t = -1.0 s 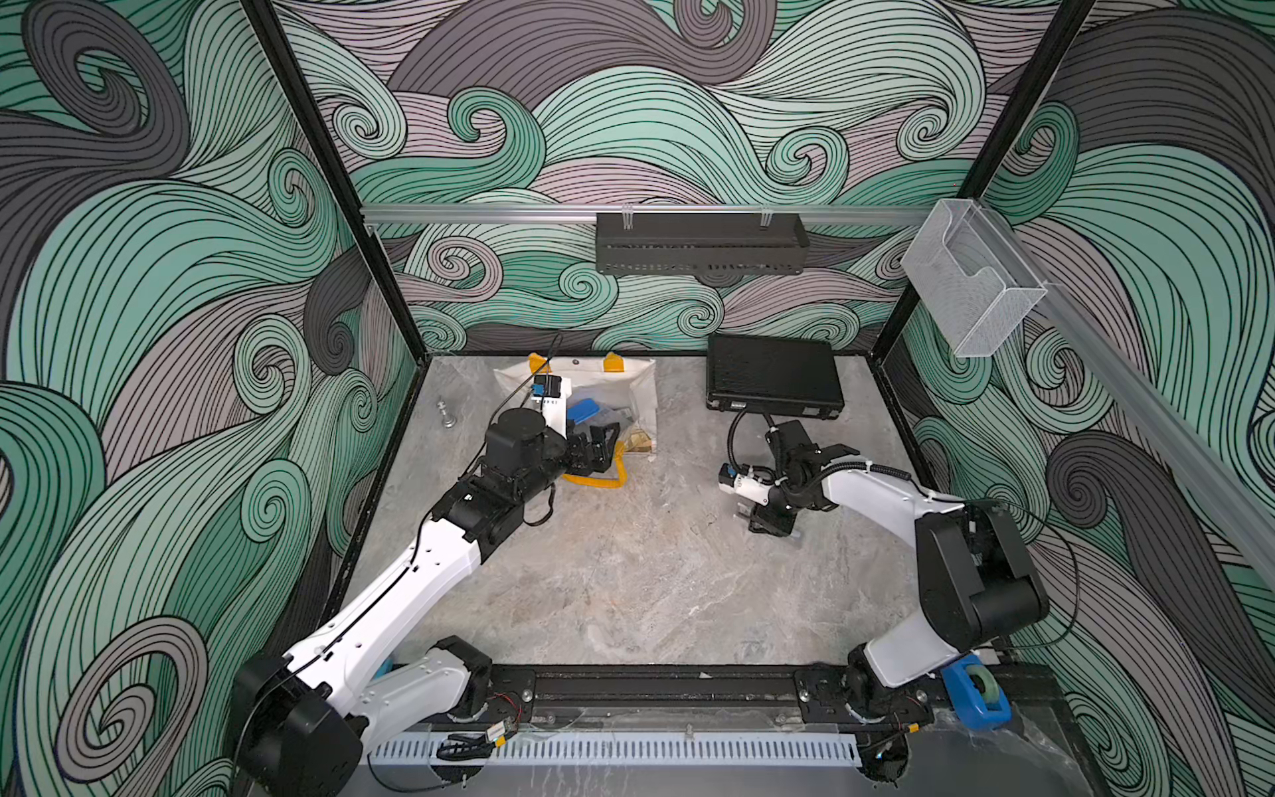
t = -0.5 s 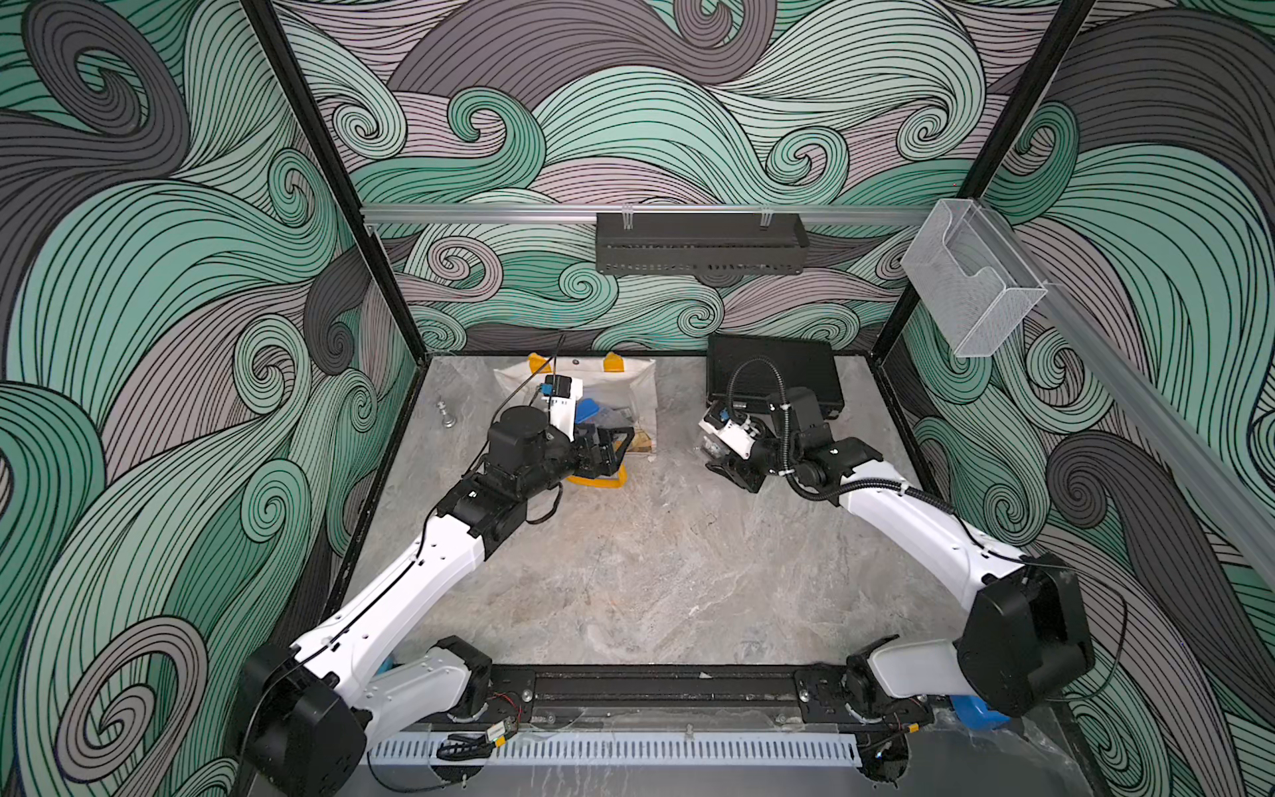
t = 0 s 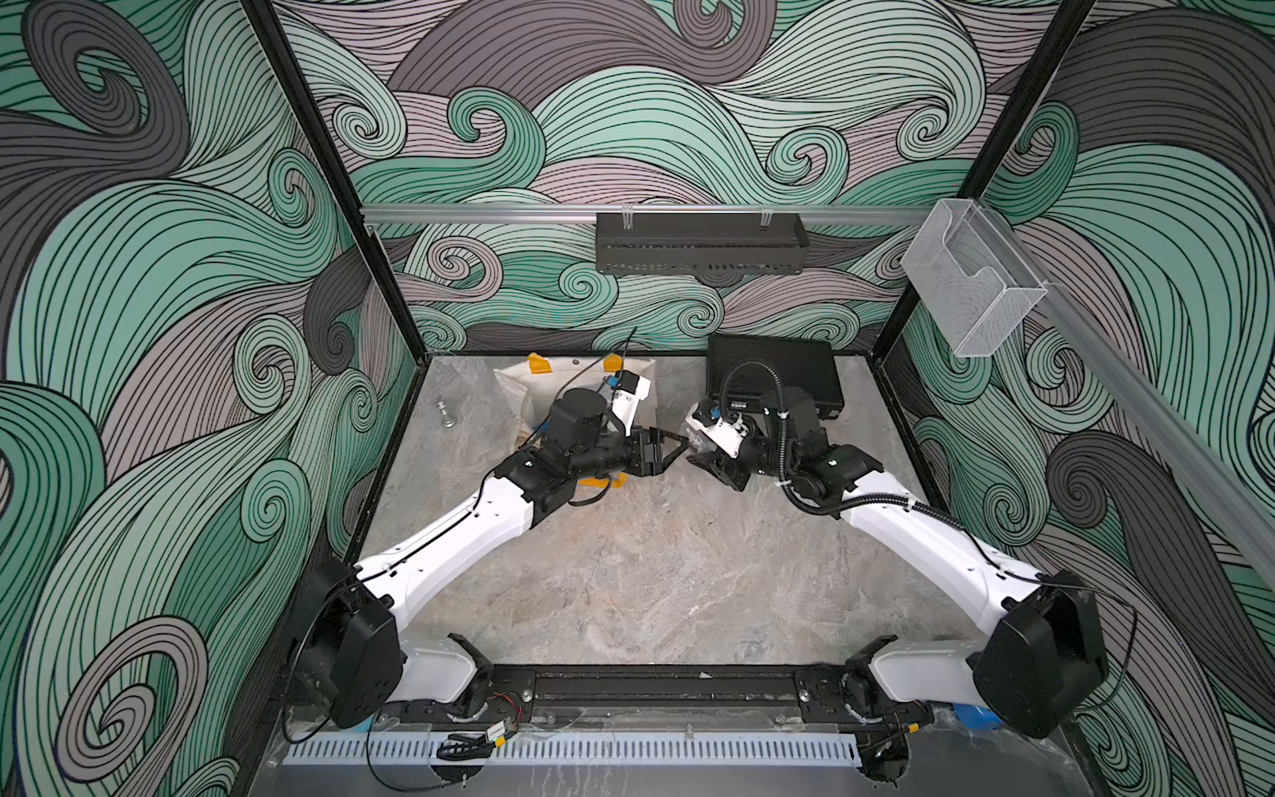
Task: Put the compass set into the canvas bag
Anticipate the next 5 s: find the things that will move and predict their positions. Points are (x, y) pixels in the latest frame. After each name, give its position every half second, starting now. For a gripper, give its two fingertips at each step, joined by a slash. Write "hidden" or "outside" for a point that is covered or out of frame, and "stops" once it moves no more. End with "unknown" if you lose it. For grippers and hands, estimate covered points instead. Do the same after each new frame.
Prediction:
clear plastic compass set case: (695, 442) (693, 442) (691, 442) (670, 429) (631, 407) (617, 417) (603, 427) (595, 431) stops
robot's left gripper: (664, 439)/(687, 443) (686, 441)/(700, 443) (691, 439)/(698, 440) (686, 435)/(694, 436) (578, 380)/(588, 380) (578, 411)/(587, 411) (567, 397)/(608, 396) (489, 416)/(545, 408) (466, 457)/(517, 451) (447, 467)/(496, 458) (449, 468)/(496, 456)
robot's right gripper: (690, 457)/(700, 437) (689, 453)/(700, 433) (688, 455)/(700, 434) (681, 461)/(709, 417) (725, 438)/(770, 407) (740, 468)/(787, 447) (758, 469)/(806, 454) (785, 473)/(834, 470) (789, 461)/(837, 461) stops

